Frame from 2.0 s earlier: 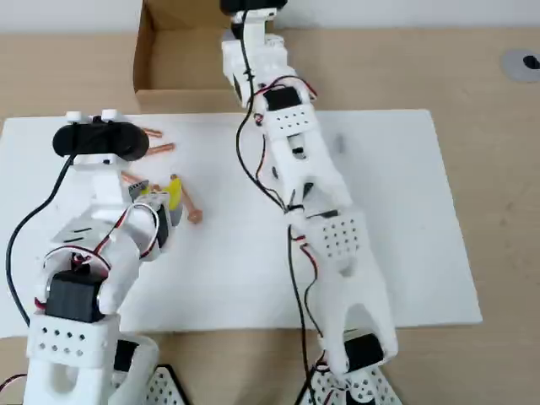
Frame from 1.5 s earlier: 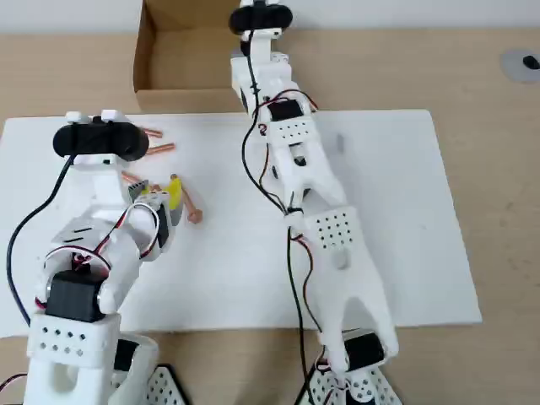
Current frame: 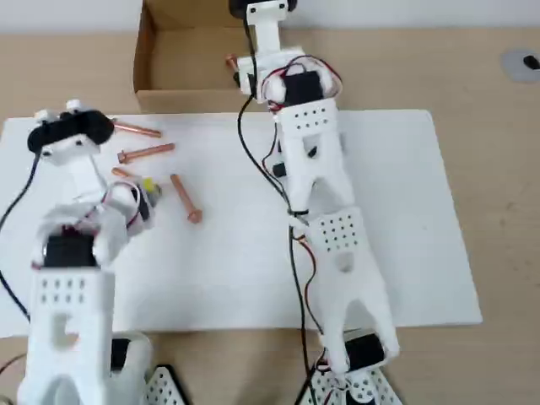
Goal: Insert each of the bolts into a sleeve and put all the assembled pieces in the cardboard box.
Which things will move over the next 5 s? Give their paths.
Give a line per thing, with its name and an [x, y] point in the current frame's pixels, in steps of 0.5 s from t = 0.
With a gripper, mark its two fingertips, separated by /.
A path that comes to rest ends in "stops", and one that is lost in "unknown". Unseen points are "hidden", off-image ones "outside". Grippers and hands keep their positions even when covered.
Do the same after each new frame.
copper bolt: [187, 200] [187, 200] [187, 200] [187, 200] [187, 200] [187, 200] [185, 193] [182, 186] [180, 196] [181, 220] [185, 227]
left gripper: [138, 181]/[148, 179] [128, 158]/[137, 152] [136, 165]/[142, 167] [158, 185]/[167, 193] [169, 172]/[196, 163] [172, 192]/[203, 175] [174, 187]/[197, 176] [175, 182]/[190, 177] [175, 193]/[181, 196] [175, 215]/[175, 227] [179, 213]/[187, 221]
right gripper: [251, 74]/[270, 71] [304, 86]/[324, 83] [335, 127]/[354, 124] [350, 163]/[369, 159] [366, 168]/[385, 166] [371, 170]/[390, 168] stops

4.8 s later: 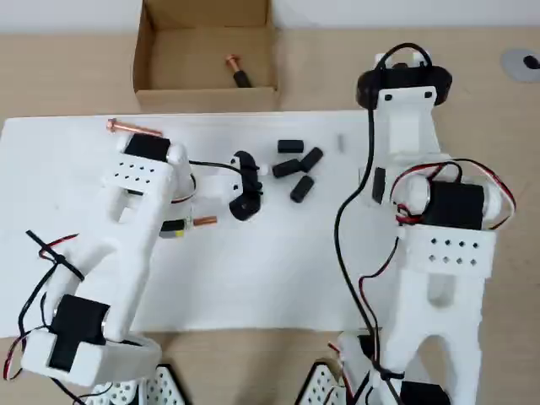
copper bolt: [184, 224] [187, 233] [189, 238] [189, 238] [189, 237] [189, 234] [189, 237] [187, 232] [170, 189] [134, 185] [120, 194]
left gripper: [180, 219]/[180, 232] [177, 204]/[197, 206] [169, 207]/[196, 194] [162, 235]/[178, 206] [165, 245]/[175, 218] [168, 240]/[173, 225] [168, 242]/[172, 230] [166, 233]/[171, 222] [155, 183]/[164, 176] [126, 170]/[139, 168] [114, 190]/[132, 191]
right gripper: [371, 170]/[390, 168] [370, 173]/[389, 171] [370, 175]/[388, 172] [370, 175]/[388, 172] [370, 175]/[388, 172] [370, 175]/[388, 172] [370, 175]/[388, 172] [370, 175]/[388, 172] [343, 174]/[363, 173] [309, 170]/[333, 173] [292, 172]/[320, 176]

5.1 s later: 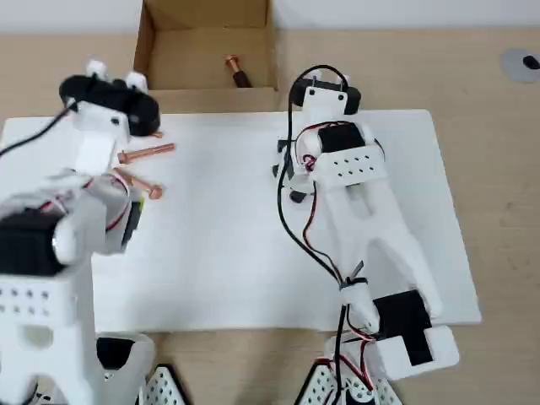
copper bolt: [119, 194] [116, 196] [109, 203] [105, 210] [105, 210] [104, 211] [104, 211] [104, 211] [105, 214] [106, 218] [106, 219]
black sleeve: [301, 189] [301, 189] hidden hidden [300, 186] [351, 203] [437, 223] [516, 257] hidden hidden hidden
left gripper: [113, 194]/[132, 195] [111, 189]/[128, 192] [104, 193]/[122, 196] [100, 198]/[119, 201] [100, 198]/[119, 201] [99, 198]/[119, 201] [99, 198]/[119, 201] [99, 198]/[119, 201] [99, 203]/[119, 205] [101, 209]/[120, 212] [101, 210]/[120, 213]
right gripper: [289, 173]/[317, 177] [289, 181]/[319, 186] [290, 186]/[320, 195] [293, 186]/[320, 200] [284, 174]/[310, 185] [288, 175]/[315, 186] [343, 142]/[371, 151] [456, 148]/[479, 164] [352, 139]/[379, 147] [310, 142]/[339, 152] [298, 148]/[325, 163]

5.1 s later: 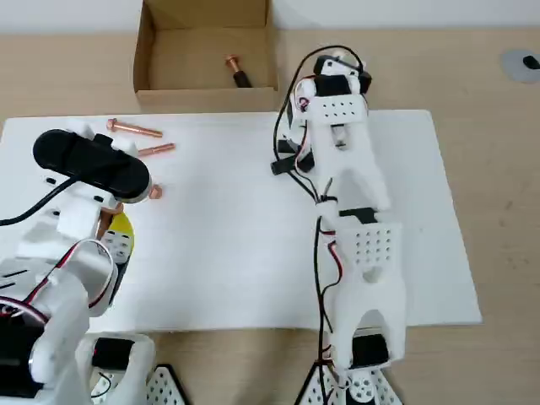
copper bolt: [106, 219] [106, 219] [106, 219] [106, 219] [106, 216] [110, 209] [121, 173] [148, 173] [181, 193] [191, 194] [202, 194]
black sleeve: [309, 160] [309, 160] [312, 153] [317, 139] [329, 110] [324, 156] [269, 202] [237, 226] [225, 232] [228, 224] [232, 219]
left gripper: [101, 210]/[120, 213] [101, 210]/[120, 213] [101, 210]/[120, 213] [101, 210]/[119, 213] [99, 211]/[118, 210] [99, 204]/[119, 200] [101, 167]/[121, 160] [127, 166]/[147, 159] [163, 184]/[182, 179] [172, 185]/[191, 181] [183, 184]/[203, 181]
right gripper: [296, 149]/[323, 165] [299, 152]/[320, 165] [302, 146]/[322, 159] [307, 132]/[327, 145] [320, 107]/[340, 114] [313, 162]/[335, 159] [262, 210]/[280, 200] [230, 234]/[248, 220] [217, 238]/[236, 223] [220, 231]/[239, 215] [223, 227]/[241, 210]

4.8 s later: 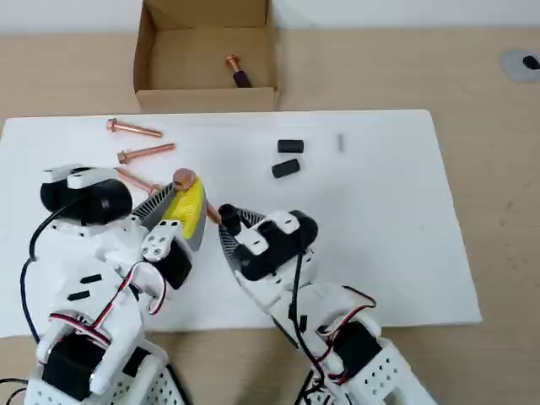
copper bolt: [197, 194] [211, 193] [222, 192] [222, 192] [223, 196] [223, 202] [231, 213] [234, 217] [264, 184] [255, 94] hidden
black sleeve: [230, 219] [234, 220] [237, 222] [237, 221] [237, 221] [235, 221] [237, 222] [238, 223] [265, 189] [255, 102] [232, 50]
left gripper: [177, 186]/[197, 181] [192, 181]/[212, 181] [204, 178]/[225, 181] [205, 178]/[226, 181] [207, 181]/[227, 186] [206, 188]/[226, 193] [212, 208]/[230, 213] [211, 212]/[230, 218] [141, 176]/[168, 172] [84, 167]/[102, 160] [84, 177]/[98, 172]
right gripper: [222, 226]/[240, 210] [225, 228]/[243, 210] [228, 230]/[245, 210] [228, 230]/[245, 210] [228, 230]/[245, 211] [227, 230]/[244, 212] [229, 230]/[246, 212] [230, 230]/[248, 210] [253, 191]/[275, 178] [241, 102]/[264, 95] [221, 51]/[241, 46]

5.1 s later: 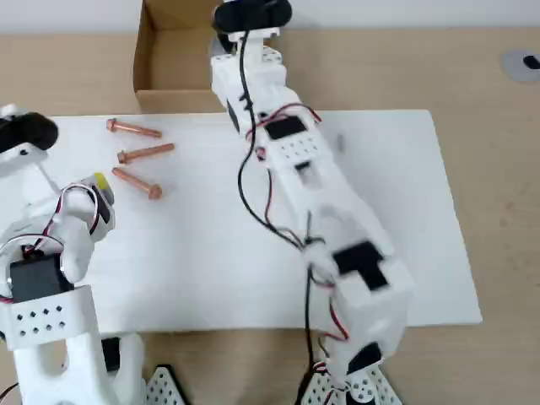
black sleeve: [227, 42] [230, 44] hidden [217, 75] stops
left gripper: [87, 179]/[100, 175] [95, 182]/[108, 178] [116, 180]/[129, 177] [115, 177]/[128, 173] [108, 166]/[122, 156] [106, 174]/[124, 155] [113, 192]/[137, 167] [122, 203]/[148, 176] [126, 201]/[149, 177] [127, 193]/[145, 173] [133, 199]/[146, 184]
right gripper: [217, 43]/[237, 38] [220, 48]/[241, 44] [225, 60]/[246, 56] [226, 53]/[255, 49] [241, 68]/[268, 64] [295, 82]/[317, 79] [329, 114]/[350, 114] [333, 138]/[354, 138] stops

